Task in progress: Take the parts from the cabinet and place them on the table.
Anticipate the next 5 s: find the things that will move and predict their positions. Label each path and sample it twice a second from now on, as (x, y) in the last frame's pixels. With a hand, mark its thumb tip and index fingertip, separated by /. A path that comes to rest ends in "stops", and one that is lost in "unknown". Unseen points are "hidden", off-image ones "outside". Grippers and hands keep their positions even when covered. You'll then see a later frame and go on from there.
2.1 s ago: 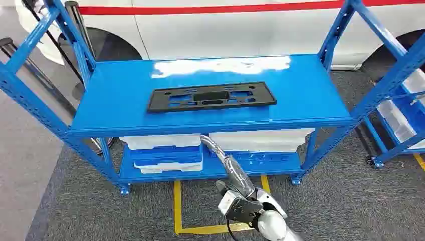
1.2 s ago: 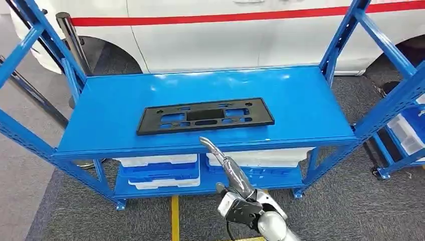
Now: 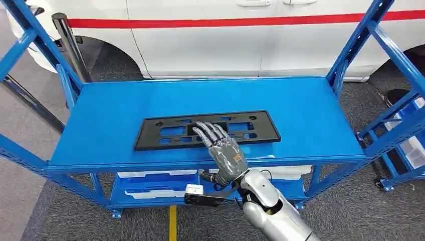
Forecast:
black license plate holder: (207, 130) (204, 131) (204, 132) (212, 135) (216, 138) (221, 136) (231, 130) (245, 118) (241, 117) (239, 120) (232, 126)
right robot hand: (201, 174)/(193, 128) (211, 170)/(195, 132) (220, 168)/(208, 130) (225, 157)/(219, 135) (228, 152)/(222, 134) (232, 150)/(226, 132) (240, 146)/(235, 128) (253, 142)/(248, 120) (251, 143)/(245, 121) (249, 147)/(242, 124) (245, 152)/(236, 131)

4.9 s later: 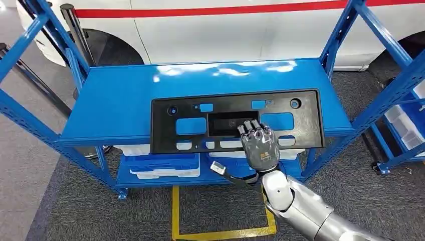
black license plate holder: (236, 122) (216, 142) (189, 144) (168, 146) (159, 147) (158, 150) (157, 150) (158, 150) (158, 150) (160, 149) (161, 147)
right robot hand: (248, 150)/(240, 127) (234, 163)/(222, 145) (214, 170)/(216, 142) (206, 174)/(204, 151) (203, 176)/(199, 155) (205, 179)/(199, 157) (205, 179)/(199, 157) (205, 180)/(199, 157) (207, 180)/(201, 156) stops

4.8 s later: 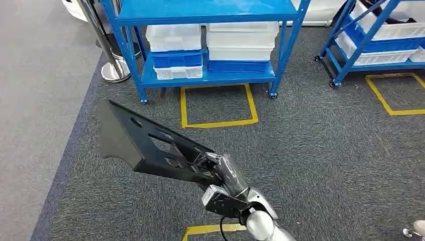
black license plate holder: (161, 148) (161, 144) (159, 138) (145, 133) (134, 140) (124, 146) (118, 145) (121, 136) (118, 141) (116, 143) (126, 146)
right robot hand: (209, 178)/(204, 156) (204, 182)/(201, 156) (199, 185)/(198, 156) (191, 186)/(189, 154) (188, 189)/(183, 153) (184, 191)/(177, 154) (179, 191)/(171, 156) (171, 187)/(176, 157) (167, 187)/(177, 158) (168, 188)/(179, 161) (175, 191)/(187, 164)
human hand on the right: outside outside outside outside (419, 105)/(418, 110) (397, 90)/(396, 95) (357, 66)/(356, 72) (317, 52)/(316, 58) (283, 47)/(282, 53) (246, 47)/(246, 53) (214, 47)/(215, 52)

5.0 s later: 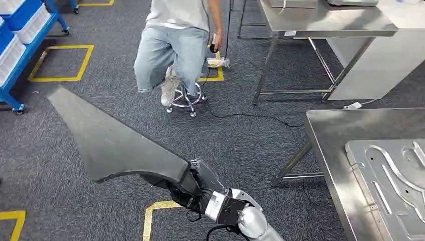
black license plate holder: (126, 146) (129, 143) (131, 141) (130, 139) (129, 137) (129, 134) (131, 133) (133, 130) (163, 83) (214, 43) (209, 63)
right robot hand: (175, 191)/(187, 164) (177, 190)/(191, 164) (179, 190)/(193, 164) (178, 188)/(193, 163) (179, 187)/(194, 160) (179, 186)/(195, 158) (179, 186)/(195, 158) (179, 183)/(195, 158) (189, 154)/(207, 130) (210, 96)/(234, 78) (214, 97)/(223, 78)
human hand on the right: (214, 47)/(215, 52) (175, 51)/(177, 56) (147, 51)/(150, 56) (113, 58)/(117, 63) (77, 70)/(82, 76) (36, 89)/(42, 95) (10, 101)/(17, 106) outside outside outside outside

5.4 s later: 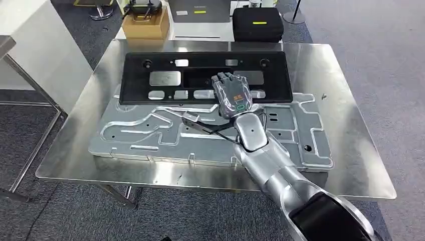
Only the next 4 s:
black license plate holder: (206, 78) (214, 107) (212, 108) (210, 109) (207, 104) (205, 89) (206, 75) (205, 62) (204, 50)
right robot hand: (216, 99)/(214, 78) (219, 120)/(216, 103) (216, 123)/(216, 100) (213, 126)/(215, 97) (209, 126)/(214, 95) (204, 125)/(212, 96) (206, 132)/(215, 106) (215, 149)/(223, 128) (225, 166)/(231, 150)

